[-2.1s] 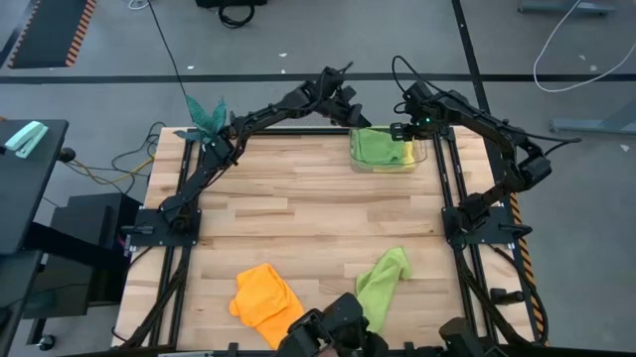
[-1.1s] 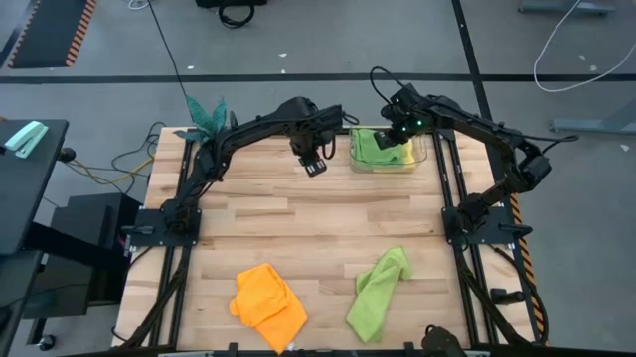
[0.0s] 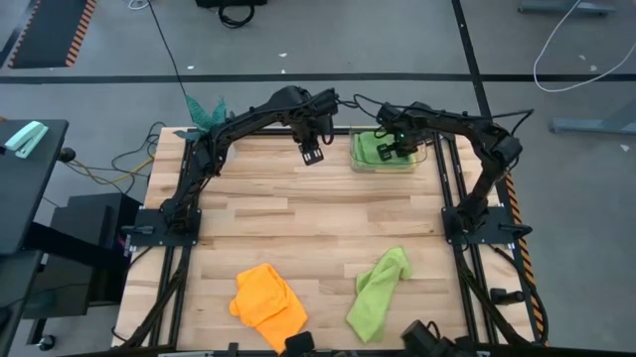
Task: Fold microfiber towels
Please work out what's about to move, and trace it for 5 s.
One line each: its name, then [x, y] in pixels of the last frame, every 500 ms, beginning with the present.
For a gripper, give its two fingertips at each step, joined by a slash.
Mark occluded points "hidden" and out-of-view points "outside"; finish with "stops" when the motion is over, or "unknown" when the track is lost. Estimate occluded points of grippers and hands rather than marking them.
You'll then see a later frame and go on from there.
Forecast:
robot's left gripper: [308, 145]/[310, 150] [306, 140]/[308, 144] [301, 151]/[303, 156] [315, 193]/[316, 198] [334, 257]/[337, 262] [308, 296]/[313, 297] [271, 303]/[276, 304] [240, 331]/[247, 334] [238, 317]/[244, 325] [249, 318]/[253, 328] [250, 320]/[251, 322]
robot's right gripper: [403, 156]/[404, 156] [389, 143]/[390, 143] [387, 147]/[388, 147] [408, 196]/[408, 196] [424, 237]/[424, 237] [428, 243]/[428, 242] [423, 248]/[423, 247] [425, 262]/[425, 261] stops

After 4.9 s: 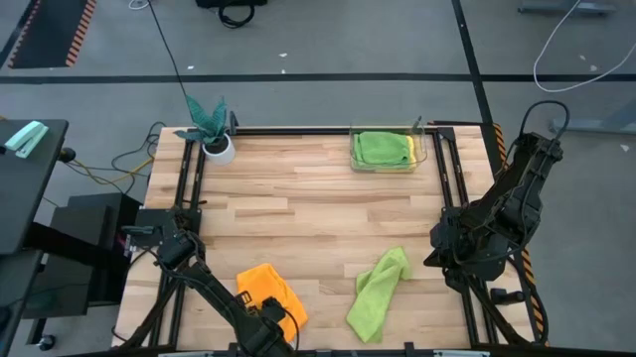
robot's left gripper: [250, 319]/[252, 324] [252, 320]/[253, 320] [274, 296]/[274, 296] [297, 259]/[297, 259] [313, 227]/[313, 227] [303, 259]/[304, 262] [306, 256]/[309, 260] [274, 258]/[278, 261] [284, 260]/[290, 267] stops
robot's right gripper: [425, 265]/[425, 264] [424, 264]/[424, 262] [423, 263]/[423, 262] [408, 257]/[408, 256] [388, 267]/[388, 267] [387, 265]/[387, 262] [392, 274]/[391, 268] stops

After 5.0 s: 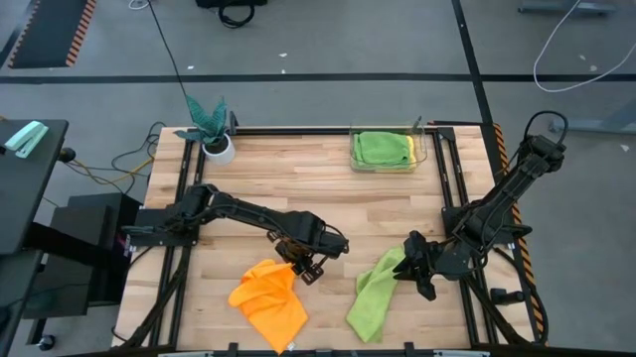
orange towel: [270, 301] [270, 301] [276, 297] [286, 291] [296, 284] [314, 263] [338, 232] [352, 212] [351, 208] stops
robot's left gripper: [287, 260]/[293, 268] [288, 260]/[294, 268] [290, 261]/[295, 266] [293, 264]/[293, 264] [309, 248]/[309, 249] [341, 200]/[341, 200] [370, 179]/[370, 179] [368, 165]/[369, 165] [361, 154]/[361, 155] [360, 150]/[360, 150] [360, 159]/[360, 159]
robot's right gripper: [394, 278]/[394, 272] [394, 278]/[394, 272] [394, 278]/[394, 272] [394, 278]/[394, 272] [392, 274]/[392, 269] [376, 253]/[377, 248] [366, 229]/[368, 226] [363, 195]/[366, 192] [376, 208]/[379, 205] [380, 214]/[385, 209] [378, 197]/[383, 191]

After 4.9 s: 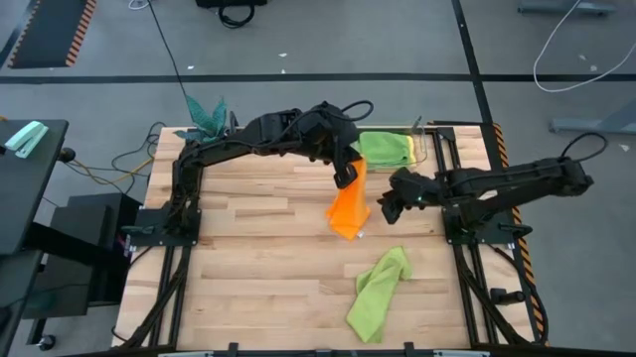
orange towel: [350, 201] [350, 209] [348, 224] [347, 244] [347, 254] [346, 256] [345, 258] [346, 252] [350, 233] [362, 205] [355, 186]
robot's left gripper: [360, 156]/[360, 156] [362, 175]/[362, 175] [358, 197]/[358, 197] [353, 218]/[353, 218] [352, 227]/[352, 227] [350, 233]/[350, 234] [348, 235]/[348, 236] [342, 227]/[342, 227] [337, 200]/[337, 200] [321, 174]/[321, 175] [307, 151]/[307, 151]
robot's right gripper: [378, 201]/[383, 195] [377, 193]/[381, 186] [374, 204]/[374, 196] [365, 227]/[363, 218] [359, 243]/[355, 234] [347, 243]/[342, 234] [352, 251]/[351, 249] [368, 248]/[367, 248] [386, 208]/[386, 208] [404, 170]/[404, 170] [407, 162]/[407, 162]

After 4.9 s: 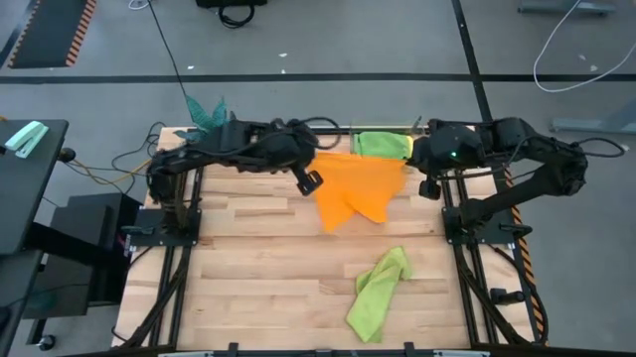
orange towel: [358, 185] [346, 186] [347, 202] [349, 217] [347, 235] [343, 250] [338, 242] [331, 235] [332, 242] [318, 246] [315, 232]
robot's left gripper: [311, 155]/[312, 155] [293, 162]/[293, 162] [290, 157]/[290, 157] [290, 190]/[291, 191] [283, 233]/[283, 234] [280, 233]/[280, 233] [274, 231]/[275, 231] [264, 222]/[264, 222] [261, 227]/[261, 227] [253, 227]/[253, 227] [250, 213]/[250, 213]
robot's right gripper: [406, 163]/[406, 163] [394, 165]/[394, 165] [392, 157]/[392, 157] [411, 191]/[411, 191] [420, 238]/[420, 238] [411, 225]/[411, 225] [395, 220]/[395, 220] [391, 215]/[391, 215] [386, 226]/[386, 226] [371, 214]/[371, 214] [363, 196]/[363, 196]

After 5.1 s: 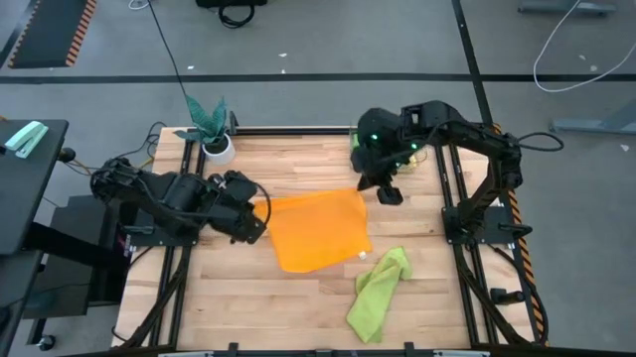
orange towel: [315, 228] [317, 221] [322, 215] [326, 214] [329, 223] stops
robot's left gripper: [251, 207]/[251, 208] [255, 193]/[255, 193] [264, 176]/[264, 176] [274, 187]/[274, 187] [279, 213]/[279, 214] [289, 226]/[289, 227] [292, 242]/[292, 242] [288, 239]/[289, 241] [290, 242]/[293, 245] [284, 226]/[289, 229] [268, 223]/[273, 225]
robot's right gripper: [360, 190]/[360, 190] [350, 172]/[350, 172] [354, 153]/[354, 153] [358, 171]/[358, 171] [364, 211]/[364, 211] [369, 232]/[369, 232] [367, 241]/[367, 241] [365, 243]/[365, 240] [365, 243]/[365, 238] [362, 229]/[362, 225] [367, 222]/[367, 218]

